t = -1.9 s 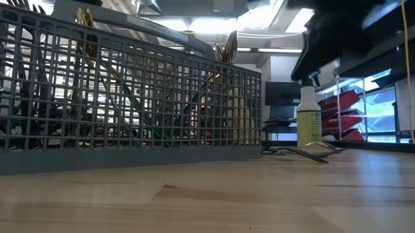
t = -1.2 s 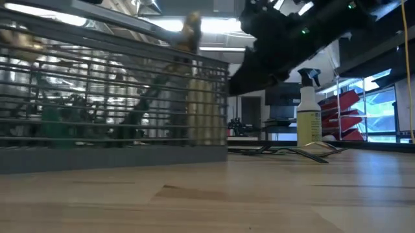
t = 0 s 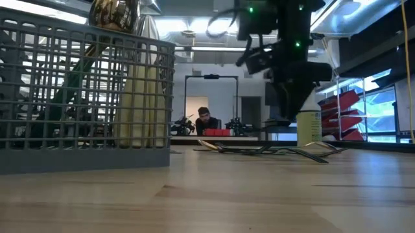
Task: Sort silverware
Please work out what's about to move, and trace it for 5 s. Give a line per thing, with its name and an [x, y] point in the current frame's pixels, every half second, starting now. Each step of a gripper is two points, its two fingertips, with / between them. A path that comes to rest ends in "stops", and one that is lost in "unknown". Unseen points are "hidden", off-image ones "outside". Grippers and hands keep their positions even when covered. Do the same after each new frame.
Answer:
gold spoon with green handle: [305, 148] [305, 148] [306, 148] [307, 148] [307, 148] [307, 148] [296, 121] [284, 63] [282, 31] [287, 23] hidden
robot's left gripper: outside [102, 3]/outside outside outside outside [104, 0]/outside outside outside outside outside outside
robot's right gripper: [286, 119]/[280, 116] [305, 134]/[296, 131] [311, 151]/[306, 149] [309, 152]/[308, 151] [296, 139]/[295, 138] [310, 154]/[305, 152] [305, 132]/[305, 132] [285, 72]/[285, 72] [284, 37]/[283, 37] [288, 33]/[288, 33] outside

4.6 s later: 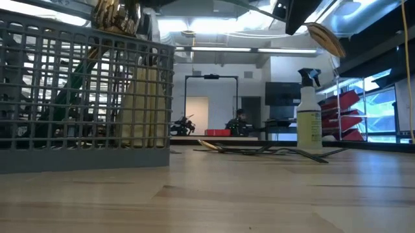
robot's right gripper: [289, 32]/[289, 32] outside outside outside outside outside outside outside outside outside outside

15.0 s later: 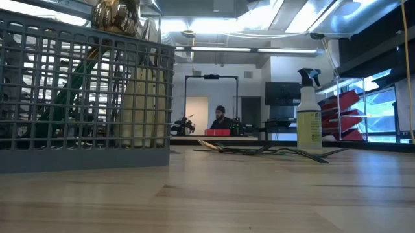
robot's right gripper: outside outside outside outside outside outside outside outside outside outside [321, 55]/[321, 55]

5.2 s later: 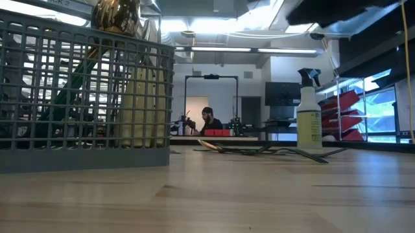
gold spoon with green handle: hidden hidden hidden hidden hidden [84, 8] [79, 14] [75, 24] [70, 34] [75, 53] [86, 71]
robot's right gripper: [295, 26]/[295, 26] outside outside outside outside outside outside outside outside outside outside

